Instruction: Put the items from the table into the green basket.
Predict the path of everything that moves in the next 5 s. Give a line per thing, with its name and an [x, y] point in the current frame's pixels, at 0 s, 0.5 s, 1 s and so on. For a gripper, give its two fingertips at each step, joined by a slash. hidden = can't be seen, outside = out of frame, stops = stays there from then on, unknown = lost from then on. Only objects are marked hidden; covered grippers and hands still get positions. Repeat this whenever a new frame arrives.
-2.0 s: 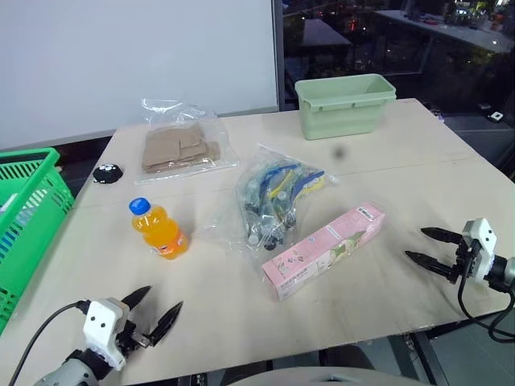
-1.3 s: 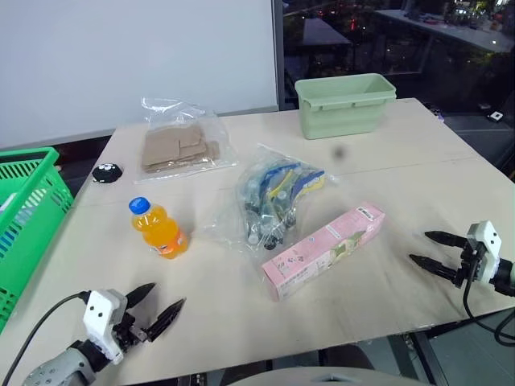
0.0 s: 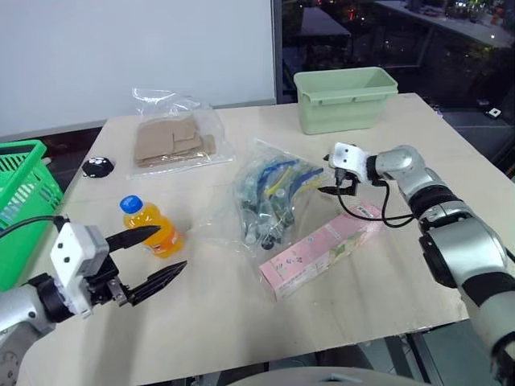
clear bag of blue and yellow items: [272, 198] [272, 201] [281, 187] [350, 128] [432, 133] [438, 163] [422, 161] [402, 156] [396, 155] [398, 156] [409, 157]
long pink box: [323, 250] [326, 251] [326, 251] [323, 251] [310, 249] [300, 249] [291, 249] [279, 249] [275, 250] [276, 250] [248, 214]
orange soda bottle: [152, 228] [157, 224] [156, 224] [152, 227] [136, 241] [118, 250] [105, 259] [89, 270] [85, 277] [86, 276] [92, 271]
left gripper: [161, 228]/[188, 261] [156, 226]/[186, 257] [171, 217]/[197, 249] [206, 186]/[225, 221] [245, 166]/[260, 204] [257, 187]/[270, 223] [275, 215]/[291, 249] [282, 230]/[302, 260] [276, 228]/[298, 252] [275, 229]/[293, 246] [275, 232]/[287, 240]
right gripper: [323, 158]/[317, 189] [304, 170]/[300, 180] [316, 152]/[313, 159] [389, 77]/[389, 86] [482, 76]/[481, 84] outside outside [452, 259]/[424, 285] [453, 254]/[424, 281] [450, 250]/[423, 278] [434, 230]/[410, 260]

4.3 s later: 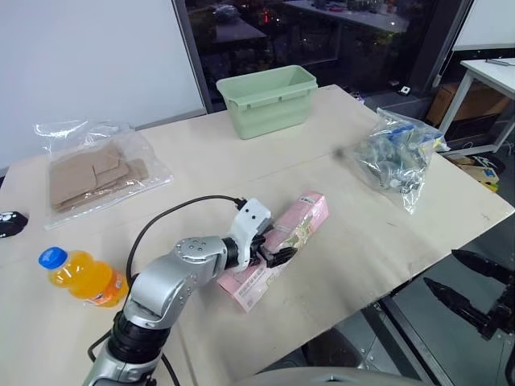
clear bag of blue and yellow items: [396, 155] [400, 156] [422, 160] [444, 163] [483, 189] [491, 195] [493, 195] [480, 185] stops
long pink box: [274, 250] [278, 250] [204, 161] [130, 72] hidden hidden hidden hidden hidden hidden hidden
orange soda bottle: [85, 277] [87, 275] [99, 264] [111, 253] [151, 223] [165, 214] [167, 212] [156, 220] [161, 218] stops
left gripper: [274, 227]/[297, 250] [275, 232]/[287, 240] outside outside outside outside outside [65, 155]/[90, 165] [109, 230]/[138, 243] [140, 222]/[173, 236] [149, 210]/[186, 222]
right gripper: [451, 251]/[423, 278] [449, 249]/[422, 277] [411, 202]/[392, 235] [373, 155]/[362, 192] [333, 127]/[329, 167] [325, 125]/[319, 166] [325, 128]/[318, 168] [336, 135]/[327, 174] [344, 145]/[335, 182] [348, 151]/[338, 187] [346, 164]/[343, 204]

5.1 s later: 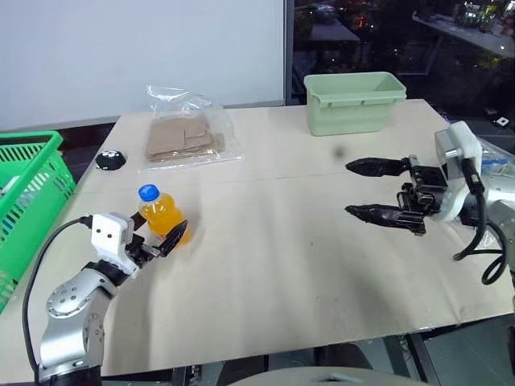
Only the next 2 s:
clear bag of blue and yellow items: [479, 187] [479, 187] [479, 187] [481, 191] [487, 199]
orange soda bottle: [163, 216] [162, 217] [47, 148] hidden hidden
right gripper: [345, 166]/[344, 208] [345, 167]/[346, 210] [343, 158]/[344, 202] [339, 147]/[340, 192] [336, 141]/[336, 187]

